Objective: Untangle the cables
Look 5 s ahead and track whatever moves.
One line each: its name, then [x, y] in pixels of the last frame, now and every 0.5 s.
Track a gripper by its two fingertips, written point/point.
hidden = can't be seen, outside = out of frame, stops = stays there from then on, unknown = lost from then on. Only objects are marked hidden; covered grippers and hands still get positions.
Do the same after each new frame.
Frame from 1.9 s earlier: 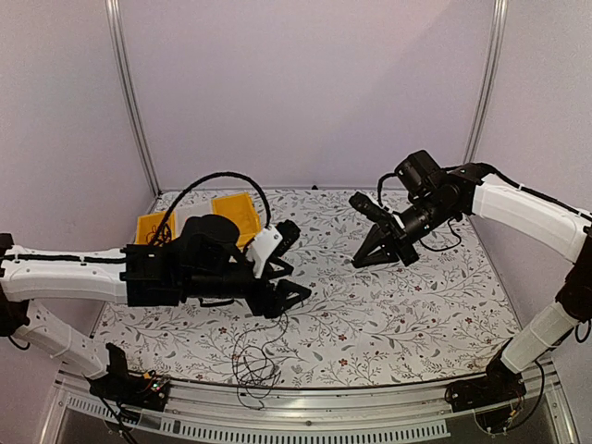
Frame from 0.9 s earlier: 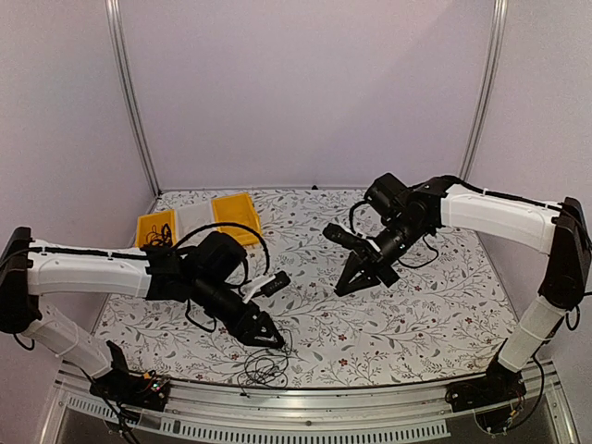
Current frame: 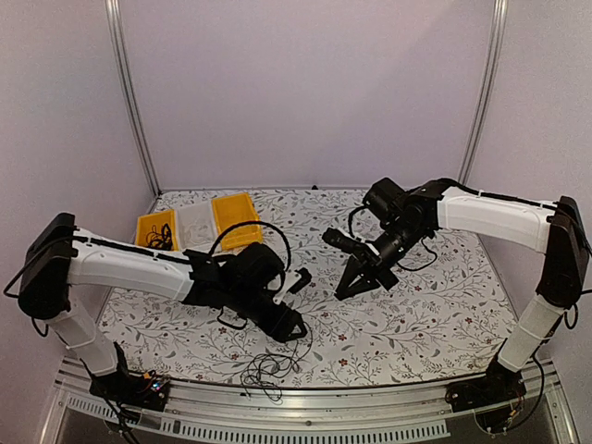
thin white cable: [320, 310] [320, 303] [319, 300] [317, 296] [279, 273] [207, 235] [199, 233] [196, 233] hidden hidden hidden
robot's left gripper: [287, 320]/[305, 333] [285, 260]/[299, 281] [312, 279]/[320, 298] [323, 292]/[325, 296] [273, 241]/[274, 241] [182, 210]/[183, 210] [191, 223]/[191, 223] [183, 222]/[197, 224] [201, 221]/[218, 225] [205, 242]/[225, 246] [211, 247]/[230, 252]
robot's right gripper: [338, 297]/[338, 297] [338, 297]/[338, 297] [339, 298]/[339, 298] [339, 298]/[339, 298] [359, 280]/[355, 268] [360, 279]/[359, 265] [360, 280]/[359, 266] [361, 274]/[362, 257] [330, 275]/[330, 257] [289, 338]/[286, 319] [279, 340]/[277, 328]

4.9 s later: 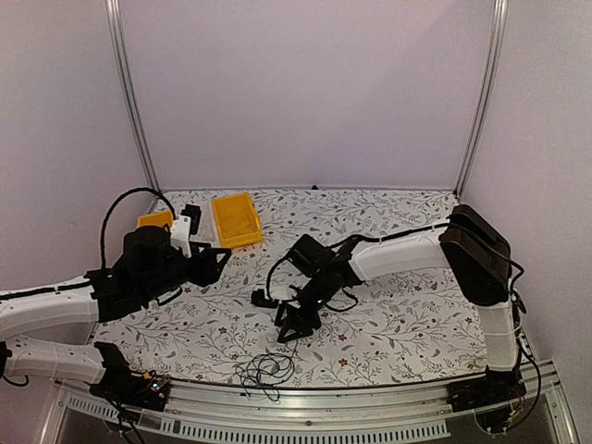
short thin dark cable: [273, 364] [275, 350] [281, 325] [296, 260] [386, 81] [343, 199] [332, 242] [336, 241] [333, 234] [313, 243] [294, 243]
long thin dark cable: [265, 373] [263, 370] [269, 363] [289, 347] [310, 316] stops
robot's left gripper: [211, 248]/[231, 253] [231, 266]/[250, 274] [263, 298]/[280, 311] [309, 306]/[315, 310] [301, 300]/[304, 302] [297, 276]/[312, 287] [277, 242]/[297, 252] [318, 252]/[337, 267] [345, 242]/[355, 249] [327, 253]/[328, 253] [290, 218]/[290, 218]
robot's right gripper: [280, 341]/[277, 326] [276, 332]/[276, 332] [284, 264]/[284, 263] [296, 173]/[296, 173] [387, 2]/[387, 2] [349, 103]/[349, 103] [343, 164]/[343, 164] [339, 164]/[339, 164] [339, 164]/[339, 164] [346, 183]/[346, 183] [345, 229]/[351, 213]

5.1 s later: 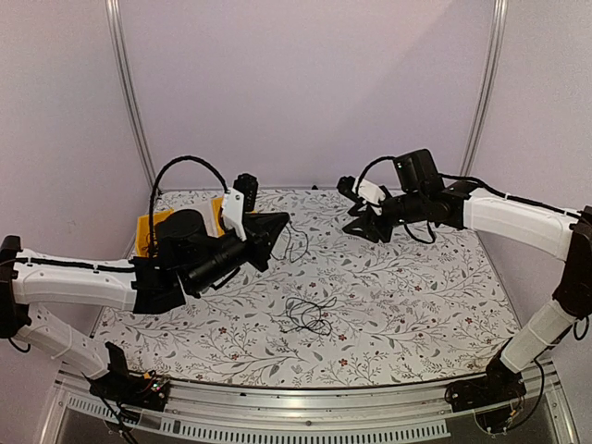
short thin dark cable: [291, 243] [258, 210] [245, 213] [240, 220] [238, 223] [237, 223] hidden hidden [237, 223] stops
robot's left gripper: [285, 216]/[286, 216] [246, 180]/[246, 180] [234, 190]/[235, 190] [244, 199]/[245, 200] [234, 205]/[235, 205] [237, 210]/[238, 210] [222, 196]/[236, 196] [251, 208]/[265, 214] [272, 309]/[280, 322] [282, 327]/[285, 335] [290, 314]/[290, 314]
robot's right gripper: [345, 230]/[351, 214] [365, 247]/[371, 226] [368, 254]/[374, 231] [369, 256]/[374, 233] [369, 258]/[374, 235] [368, 262]/[373, 239] [367, 267]/[371, 244] [365, 269]/[369, 247] [347, 293]/[347, 273] [346, 293]/[346, 274] [346, 282]/[347, 262]

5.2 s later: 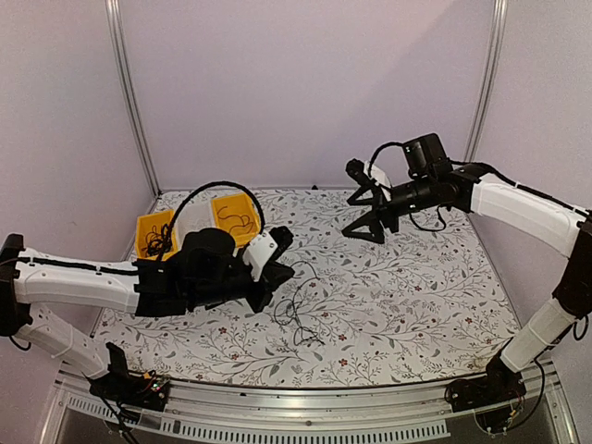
long thin dark cable: [298, 308] [307, 292] [295, 273] [280, 205] [279, 185] [280, 171] [289, 260] [290, 294] stops
robot's left gripper: [292, 273]/[293, 274] [288, 243]/[289, 244] [285, 200]/[286, 200] [244, 84]/[245, 84] outside [198, 57]/[199, 57] [231, 257]/[231, 258] [204, 272]/[219, 273] [216, 287]/[232, 289] [255, 308]/[274, 315] [266, 310]/[276, 315]
robot's right gripper: [343, 236]/[348, 206] [329, 270]/[324, 240] [292, 300]/[291, 281] [290, 310]/[290, 307] [302, 303]/[302, 303] [357, 273]/[357, 273] [377, 250]/[378, 249] [321, 275]/[323, 265] [304, 312]/[304, 301] [300, 309]/[300, 302] [300, 306]/[300, 305]

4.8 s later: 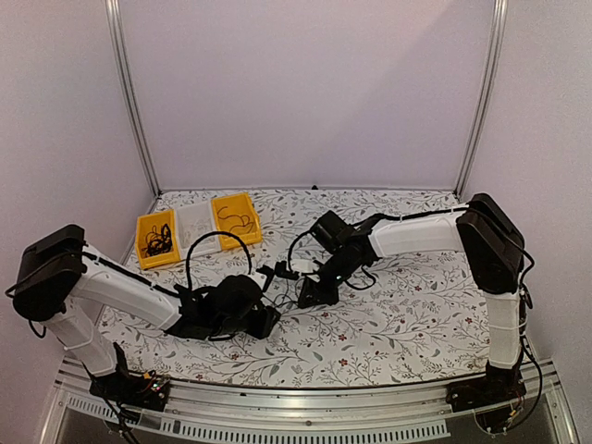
long thin dark cable: [287, 294] [287, 294] [311, 266] [314, 267] [315, 263] [316, 257] [316, 245] [301, 239] [346, 234] [330, 236] [318, 238]
robot's left gripper: [263, 309]/[279, 316] [269, 311]/[269, 311] [226, 288]/[228, 288] [268, 278]/[284, 290] [294, 276]/[304, 287] [303, 283]/[304, 283] [239, 230]/[239, 230] [176, 209]/[177, 209] [195, 224]/[210, 229] [262, 216]/[281, 232] [293, 212]/[313, 225]
robot's right gripper: [300, 307]/[300, 304] [300, 305]/[300, 305] [326, 273]/[326, 273] [330, 272]/[330, 272] [331, 275]/[331, 275] [331, 275]/[331, 275] [349, 260]/[349, 260] [351, 252]/[351, 252] [355, 226]/[355, 226] [338, 199]/[338, 199] [332, 206]/[332, 206]

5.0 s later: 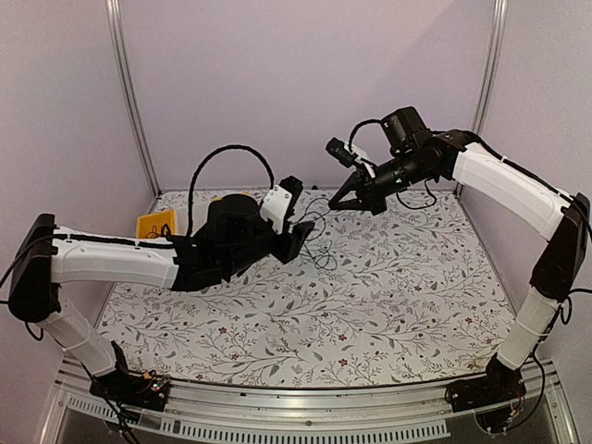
long thin dark cable: [317, 238] [320, 240] [325, 209] [373, 194] [325, 249] [317, 248] [310, 267] [289, 250] [237, 182] [215, 162] [226, 162]
robot's left gripper: [293, 212]/[313, 226] [303, 205]/[319, 213] [282, 204]/[302, 206] [272, 233]/[291, 235] [262, 231]/[283, 236] [284, 224]/[303, 243] [317, 236]/[321, 242] [289, 187]/[290, 187] [223, 107]/[224, 107] [210, 69]/[211, 69] [222, 70]/[223, 70]
robot's right gripper: [331, 206]/[331, 206] [331, 205]/[331, 205] [338, 178]/[338, 178] [394, 92]/[394, 92] [355, 185]/[355, 185] [338, 216]/[338, 216] [326, 232]/[326, 232] [351, 245]/[352, 227] [376, 277]/[379, 260] [372, 282]/[376, 265] [373, 285]/[376, 269]

